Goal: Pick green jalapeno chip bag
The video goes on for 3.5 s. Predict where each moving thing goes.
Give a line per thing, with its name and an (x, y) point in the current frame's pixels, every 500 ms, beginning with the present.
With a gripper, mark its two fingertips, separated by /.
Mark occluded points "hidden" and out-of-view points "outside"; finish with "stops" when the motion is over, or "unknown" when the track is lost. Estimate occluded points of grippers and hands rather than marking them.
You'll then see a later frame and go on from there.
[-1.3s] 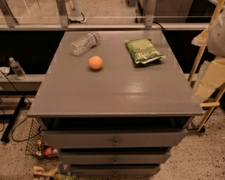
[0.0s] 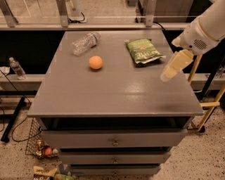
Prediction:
green jalapeno chip bag: (143, 51) (143, 51) (143, 51) (143, 51) (143, 51) (143, 50) (141, 47) (139, 45)
robot gripper: (165, 81)/(162, 76) (158, 77)/(156, 73) (152, 73)/(149, 70) (149, 71)/(146, 68) (149, 69)/(147, 66) (148, 66)/(146, 63) (145, 61)/(144, 57) (143, 56)/(142, 52)

